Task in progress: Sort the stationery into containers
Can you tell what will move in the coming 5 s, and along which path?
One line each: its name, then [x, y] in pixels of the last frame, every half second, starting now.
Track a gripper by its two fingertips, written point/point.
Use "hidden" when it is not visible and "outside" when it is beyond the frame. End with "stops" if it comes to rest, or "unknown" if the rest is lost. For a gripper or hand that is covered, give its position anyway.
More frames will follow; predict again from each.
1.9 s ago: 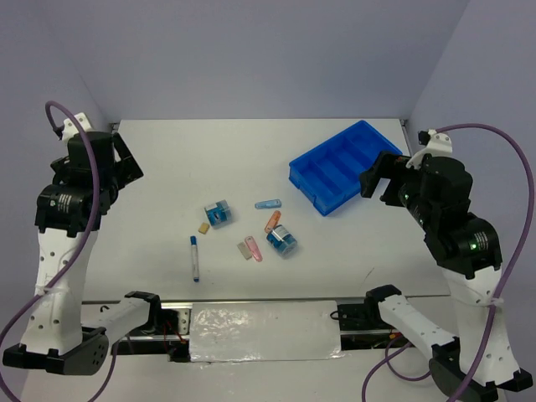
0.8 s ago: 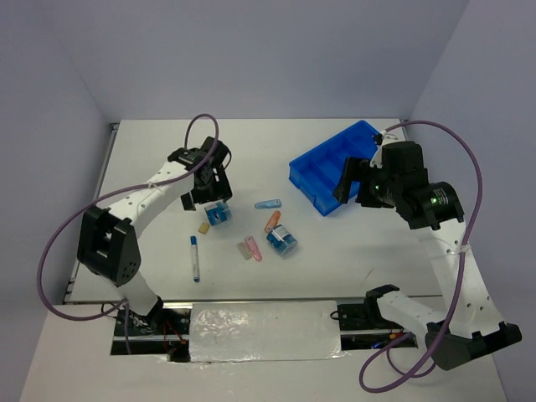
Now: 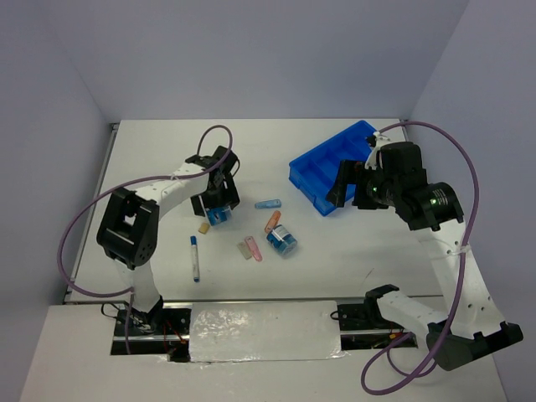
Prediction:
blue jar with patterned lid: [218, 213] [229, 204] [266, 168] [279, 169] [279, 176] [277, 180] [277, 180] [305, 170] [313, 160] [312, 162] [312, 165]
robot's left gripper: [205, 215]/[230, 208] [216, 210]/[238, 204] [259, 173]/[272, 158] [274, 179]/[285, 164] [272, 181]/[286, 168] [270, 186]/[286, 174] [271, 185]/[286, 172] [205, 161]/[230, 144] [182, 188]/[210, 177] [179, 195]/[208, 187] [187, 197]/[216, 190]
robot's right gripper: [328, 197]/[356, 199] [328, 194]/[356, 196] [299, 187]/[318, 182] [282, 188]/[299, 175] [279, 185]/[296, 169] [273, 181]/[286, 169] [274, 182]/[286, 171] [297, 169]/[317, 166] [305, 153]/[326, 154] [304, 155]/[324, 157] [304, 157]/[324, 159]

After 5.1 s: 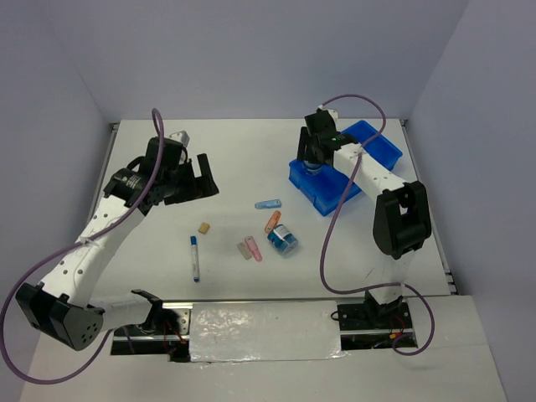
blue jar with patterned lid: [282, 240] [282, 240] [282, 240] [282, 240] [282, 240] [299, 207] [307, 210] [300, 203] [300, 199] [302, 194] [329, 185]
robot's left gripper: [189, 196]/[217, 190] [227, 201]/[254, 207] [275, 228]/[298, 244] [274, 226]/[296, 242] [274, 235]/[292, 248] [292, 215]/[310, 211] [301, 222]/[310, 205] [294, 215]/[303, 197] [295, 210]/[304, 192] [289, 204]/[302, 185] [190, 171]/[215, 156]
robot's right gripper: [304, 157]/[325, 160] [306, 157]/[332, 162] [333, 160]/[361, 169] [329, 170]/[357, 176] [330, 173]/[358, 178] [311, 201]/[327, 184] [301, 201]/[318, 174] [295, 208]/[309, 182] [291, 207]/[305, 186] [290, 198]/[303, 182] [320, 177]/[342, 175]

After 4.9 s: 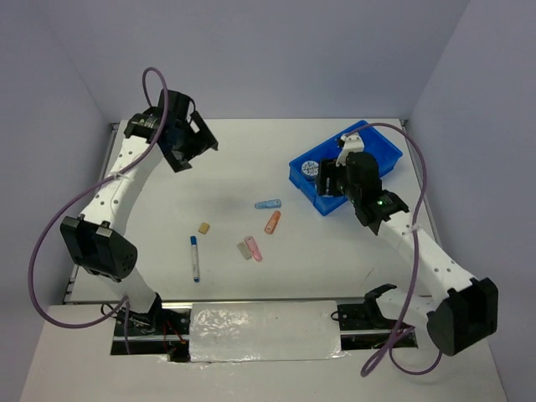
grey eraser: [245, 250] [245, 250] [245, 250] [245, 250] [245, 250] [245, 250] [245, 250] [249, 248] [299, 187] [328, 159] [331, 168]
robot's left gripper: [193, 166]/[217, 149] [180, 190]/[208, 179] [167, 191]/[197, 181] [161, 193]/[190, 183] [149, 203]/[179, 192] [148, 214]/[178, 204] [149, 215]/[179, 205] [150, 217]/[180, 208] [154, 216]/[184, 208] [167, 202]/[195, 198] [182, 198]/[209, 197]
robot's right gripper: [317, 179]/[338, 176] [323, 176]/[343, 176] [318, 175]/[338, 175] [311, 171]/[337, 171] [256, 209]/[275, 206] [239, 248]/[251, 242] [236, 252]/[247, 246] [242, 250]/[248, 248] [256, 200]/[259, 198] [333, 158]/[337, 158] [325, 152]/[339, 153]

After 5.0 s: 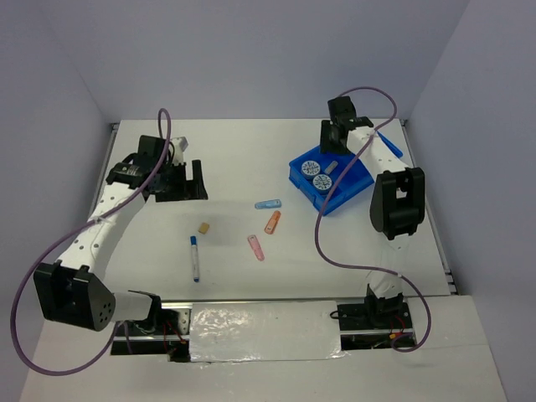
small yellow eraser: [204, 228] [204, 228] [204, 228] [206, 225] [219, 213] [235, 204] [246, 201] hidden [296, 179] [338, 171] hidden
robot's left gripper: [180, 198]/[207, 196] [199, 209]/[220, 211] [194, 221]/[213, 222] [196, 225]/[210, 226] [204, 227]/[208, 227] [240, 196]/[242, 192] [247, 198]/[248, 193] [245, 198]/[247, 192] [181, 174]/[198, 150] [161, 221]/[187, 205] [171, 251]/[197, 239]
robot's right gripper: [325, 153]/[339, 154] [315, 147]/[331, 149] [304, 172]/[319, 171] [305, 170]/[321, 170] [299, 172]/[315, 172] [252, 203]/[269, 199] [243, 200]/[257, 197] [245, 196]/[248, 195] [314, 173]/[317, 174] [337, 168]/[343, 171] [328, 160]/[344, 166]

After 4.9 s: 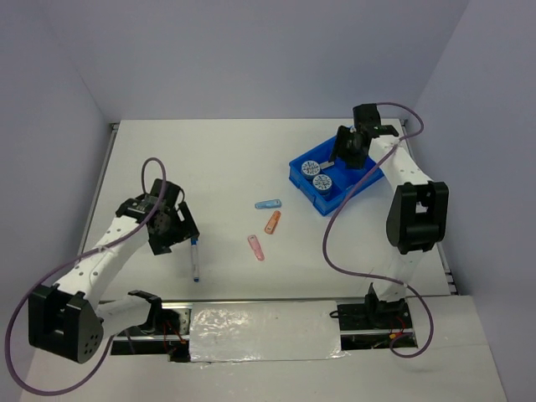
white marker with blue cap: [194, 259] [188, 260] [226, 207] [248, 191] [278, 174] hidden hidden hidden [355, 168] stops
robot's left gripper: [170, 250]/[195, 238] [183, 263]/[195, 257] [226, 210]/[229, 208] [260, 188]/[262, 186] [247, 190]/[264, 175] [194, 200]/[217, 185] [188, 215]/[214, 205] [187, 219]/[214, 211] [186, 216]/[213, 208] [169, 205]/[198, 196] [165, 230]/[193, 221]
robot's right gripper: [330, 161]/[345, 167] [297, 163]/[314, 165] [267, 218]/[284, 214] [251, 204]/[266, 201] [261, 198]/[264, 197] [340, 160]/[344, 160] [358, 162]/[362, 161] [358, 166]/[363, 165] [352, 167]/[368, 164] [266, 181]/[282, 171] [266, 214]/[282, 213]

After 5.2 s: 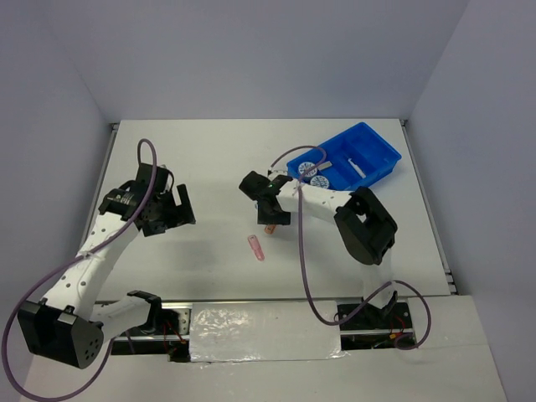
orange correction tape: [272, 222] [282, 226] [338, 161] [362, 148] [368, 142] hidden [368, 159] stops
light blue correction tape: [268, 203] [268, 203] [268, 203] [268, 203] [268, 203] [268, 203] [268, 203] [268, 203] [270, 204] [349, 129] [372, 142]
robot's left gripper: [164, 230]/[193, 221] [166, 231]/[194, 224] [169, 230]/[197, 224] [174, 229]/[202, 223] [179, 232]/[206, 226] [178, 227]/[205, 220] [175, 219]/[202, 210] [173, 227]/[200, 218] [172, 233]/[199, 224] [173, 232]/[200, 223] [180, 225]/[206, 217]
robot's right gripper: [269, 222]/[284, 223] [279, 229]/[282, 230] [337, 159]/[341, 161] [358, 152]/[361, 153] [364, 144]/[370, 147] [348, 141]/[365, 147] [257, 202]/[268, 189] [264, 208]/[272, 195] [267, 207]/[270, 203] [343, 124]/[350, 125] [371, 140]/[378, 142]

